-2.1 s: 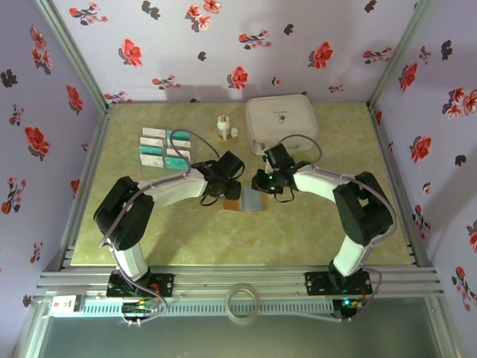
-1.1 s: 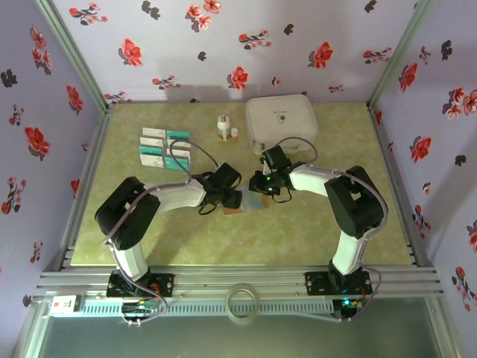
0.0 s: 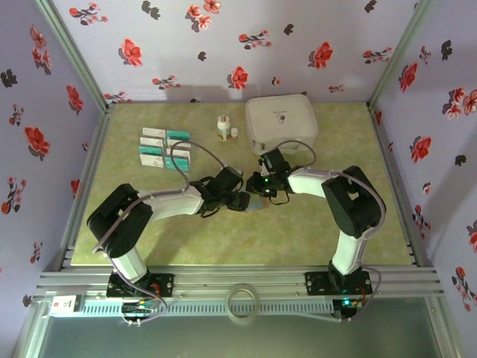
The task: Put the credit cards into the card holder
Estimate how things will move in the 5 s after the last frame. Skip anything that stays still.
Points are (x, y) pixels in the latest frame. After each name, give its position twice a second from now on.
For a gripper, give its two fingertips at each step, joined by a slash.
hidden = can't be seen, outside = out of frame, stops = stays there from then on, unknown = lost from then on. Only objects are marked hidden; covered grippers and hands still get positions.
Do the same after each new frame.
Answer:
robot's left gripper: (226, 194)/(244, 199) (224, 195)/(242, 202) (223, 197)/(240, 203) (223, 197)/(240, 203) (219, 193)/(238, 200) (198, 182)/(220, 185) (194, 184)/(215, 185) (203, 177)/(226, 179) (208, 185)/(230, 189) (208, 194)/(230, 200) (212, 202)/(234, 207)
robot's right gripper: (248, 189)/(251, 190) (247, 189)/(251, 190) (246, 183)/(256, 187) (244, 185)/(252, 188) (239, 186)/(247, 190) (230, 189)/(240, 194) (222, 191)/(233, 196) (258, 174)/(270, 178) (273, 192)/(279, 193) (274, 200)/(274, 200) (276, 208)/(276, 208)

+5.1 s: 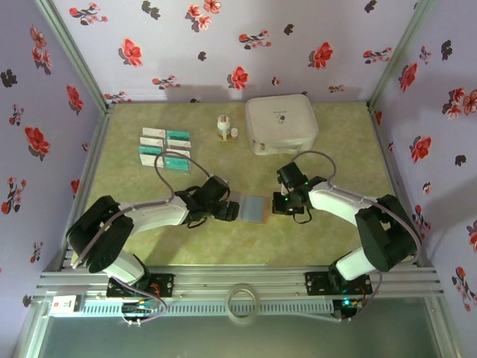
brown card holder with clear sleeves: (244, 208) (246, 219) stops
clear tiered stand with cards: (165, 149) (165, 149) (165, 149) (165, 149) (165, 149) (165, 149) (171, 151) (184, 156) (215, 165) (223, 166) (223, 167)
teal credit card: (177, 163) (177, 163) hidden (177, 163) (177, 163) (177, 163) (183, 166) (195, 170) (225, 180) (232, 183) (233, 183)
robot's left gripper: (212, 204)/(234, 209) (218, 184)/(241, 188) (211, 183)/(235, 188) (146, 153)/(171, 144) (119, 145)/(136, 129) (130, 137)/(140, 121) (143, 138)/(152, 124) (158, 144)/(168, 131) (190, 152)/(201, 140) (186, 150)/(198, 138) (189, 156)/(203, 145)
robot's right gripper: (277, 210)/(277, 210) (278, 212)/(278, 212) (272, 210)/(283, 210) (269, 195)/(283, 196) (261, 194)/(275, 195) (257, 190)/(271, 191) (257, 188)/(272, 189) (265, 183)/(279, 186) (266, 185)/(280, 188) (250, 192)/(267, 191) (246, 191)/(263, 189)

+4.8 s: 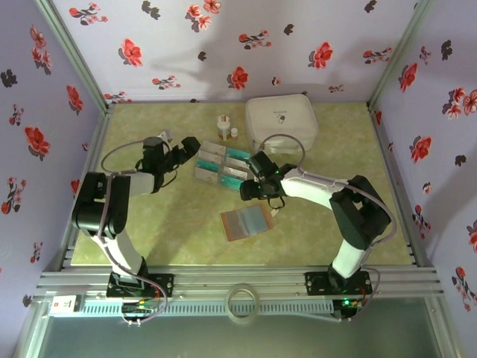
brown card holder with clear sleeves: (247, 222) (247, 222) (247, 222) (247, 222) (247, 222) (246, 221) (242, 215) (241, 211) stops
clear tiered stand with cards: (223, 166) (224, 168) (239, 161) stops
teal credit card: (233, 183) (233, 183) (250, 177) stops
robot's left gripper: (186, 153)/(199, 142) (199, 159)/(213, 149) (214, 156)/(228, 147) (197, 154)/(212, 144) (180, 161)/(199, 150) (177, 165)/(197, 155) (176, 166)/(196, 155) (173, 164)/(194, 153) (172, 178)/(193, 168) (174, 181)/(194, 171) (175, 182)/(195, 171)
robot's right gripper: (246, 194)/(263, 192) (253, 184)/(269, 184) (270, 175)/(286, 176) (260, 184)/(276, 185) (249, 227)/(265, 226) (240, 238)/(256, 237) (228, 232)/(244, 230) (227, 194)/(244, 192) (241, 173)/(253, 165) (242, 176)/(249, 170) (246, 175)/(253, 168)

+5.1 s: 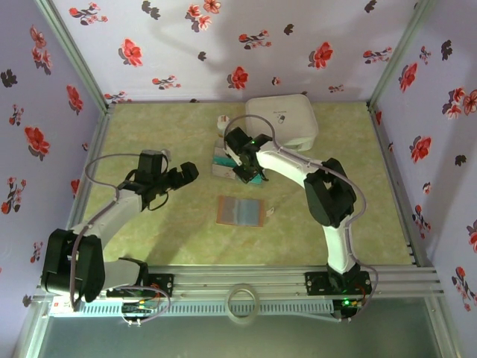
clear tiered stand with cards: (239, 161) (241, 161) (243, 160) (246, 156) (248, 153) stops
teal credit card: (250, 177) (250, 177) (250, 177) hidden hidden hidden (254, 198) (251, 198) (247, 201) (246, 203) (245, 204)
robot's left gripper: (175, 182)/(195, 171) (175, 182)/(195, 172) (176, 183)/(196, 172) (177, 179)/(197, 169) (183, 185)/(205, 178) (191, 194)/(216, 195) (199, 199)/(224, 205) (200, 200)/(224, 207) (199, 199)/(223, 207) (196, 202)/(220, 210) (195, 203)/(220, 211)
robot's right gripper: (246, 176)/(253, 170) (247, 177)/(251, 173) (250, 175)/(250, 174) (245, 168)/(245, 168) (247, 155)/(247, 155) (255, 189)/(255, 189) (257, 194)/(257, 194) (256, 196)/(256, 196) (249, 202)/(249, 202) stops

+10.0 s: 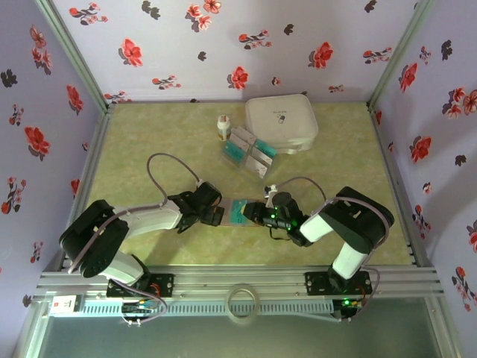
robot's left gripper: (192, 205)/(217, 212) (192, 205)/(217, 212) (193, 205)/(217, 212) (193, 205)/(218, 212) (193, 205)/(218, 212) (194, 205)/(218, 212) (194, 205)/(218, 212) (194, 205)/(218, 212) (193, 205)/(218, 212) (183, 203)/(208, 208) (184, 204)/(209, 209)
robot's right gripper: (243, 209)/(245, 210) (242, 208)/(246, 210) (241, 207)/(247, 210) (238, 207)/(246, 210) (238, 208)/(248, 211) (238, 209)/(249, 212) (237, 211)/(249, 213) (234, 211)/(247, 213) (242, 207)/(257, 208) (256, 209)/(256, 209) (254, 210)/(254, 210)

